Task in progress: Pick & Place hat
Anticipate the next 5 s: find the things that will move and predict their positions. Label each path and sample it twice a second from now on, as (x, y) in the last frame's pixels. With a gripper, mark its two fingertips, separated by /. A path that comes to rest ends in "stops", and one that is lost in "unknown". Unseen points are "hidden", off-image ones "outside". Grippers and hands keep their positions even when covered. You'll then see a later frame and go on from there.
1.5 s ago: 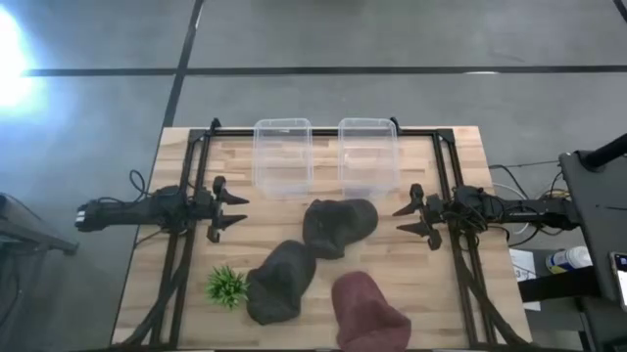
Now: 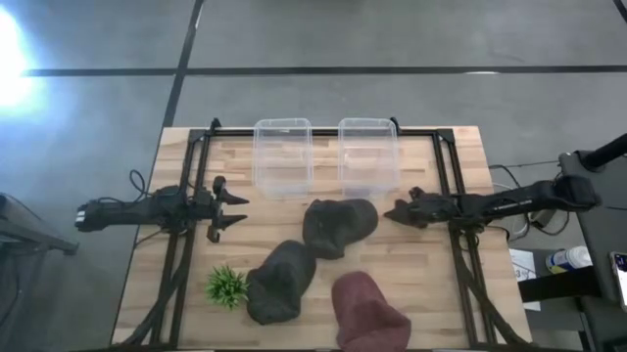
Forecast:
dark grey baseball cap: (337, 226) (330, 227) (321, 229) (311, 233) (317, 233) (334, 180) (353, 157) (354, 157) (372, 156) stops
clear plastic container: (368, 157) (362, 157) (356, 156) (352, 155) (352, 155) (352, 155) (352, 155) (352, 154) (374, 150) stops
robot's right gripper: (383, 217)/(390, 219) (365, 215)/(376, 215) (345, 227)/(352, 224) (339, 227)/(341, 225) (344, 238)/(344, 238) (388, 161)/(388, 161) (375, 158)/(376, 158) (360, 168)/(360, 168) (384, 160)/(386, 159) (385, 198)/(390, 190) (364, 259)/(363, 251)

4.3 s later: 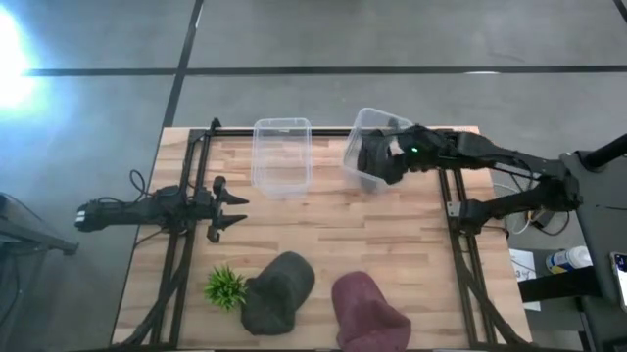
maroon baseball cap: (368, 316) (368, 316) (368, 316) (372, 319) (378, 323) (371, 314) (324, 211) (293, 151) (286, 156) stops
robot's left gripper: (248, 203)/(247, 216) (248, 203)/(247, 216) (248, 202)/(247, 215) (248, 203)/(247, 215) (248, 203)/(247, 215) (248, 203)/(247, 215) (248, 203)/(247, 215) (248, 202)/(247, 215) (248, 202)/(247, 215) (244, 199)/(237, 202) (239, 194)/(230, 194)
robot's right gripper: (387, 164)/(394, 160) (379, 244)/(380, 236) (355, 273)/(354, 266) (346, 283)/(344, 277) (361, 295)/(359, 290) (366, 291)/(366, 291) (342, 198)/(342, 198) (328, 132)/(328, 132) (293, 138)/(297, 137) (311, 195)/(317, 187) (308, 241)/(314, 235)

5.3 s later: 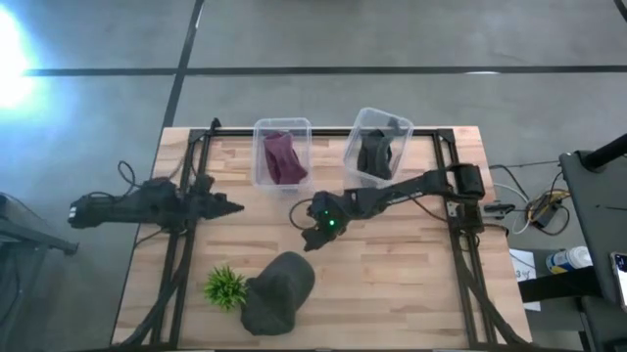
dark grey baseball cap: (276, 294) (276, 294) (276, 297) (291, 273) (310, 243) (357, 182) (384, 146) (378, 148) (373, 149) stops
robot's left gripper: (244, 208)/(240, 210) (250, 250)/(246, 259) (259, 271)/(256, 281) (270, 269)/(268, 280) (273, 238)/(272, 250) (274, 221)/(275, 234) (273, 218)/(275, 231) (273, 216)/(275, 228) (273, 216)/(276, 228) (280, 211)/(280, 222) (266, 180)/(267, 188)
robot's right gripper: (304, 251)/(311, 247) (298, 268)/(304, 264) (295, 274)/(298, 270) (298, 274)/(298, 274) (332, 232)/(332, 232) (400, 152)/(400, 152) (396, 153)/(396, 153) (377, 145)/(377, 145) (373, 140)/(379, 141) (385, 145)/(391, 139) (411, 164)/(415, 157)

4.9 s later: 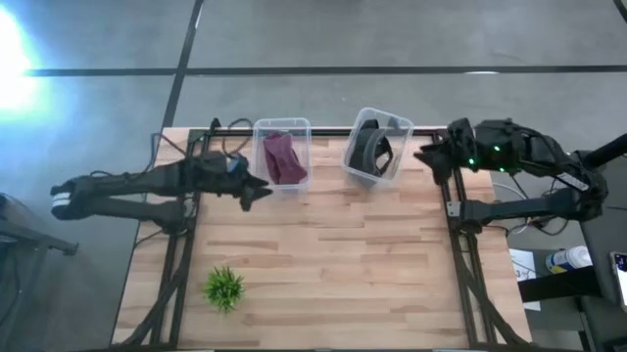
robot's left gripper: (269, 182)/(272, 190) (256, 185)/(253, 195) (258, 204)/(255, 213) (259, 210)/(256, 216) (249, 203)/(246, 216) (248, 195)/(248, 207) stops
robot's right gripper: (414, 156)/(419, 150) (397, 169)/(400, 161) (395, 171)/(399, 163) (390, 173)/(393, 166) (383, 176)/(387, 169) (376, 180)/(381, 173) (373, 185)/(378, 178) (407, 193)/(406, 181) (407, 216)/(404, 204) (401, 219)/(399, 207) (399, 213)/(398, 202)

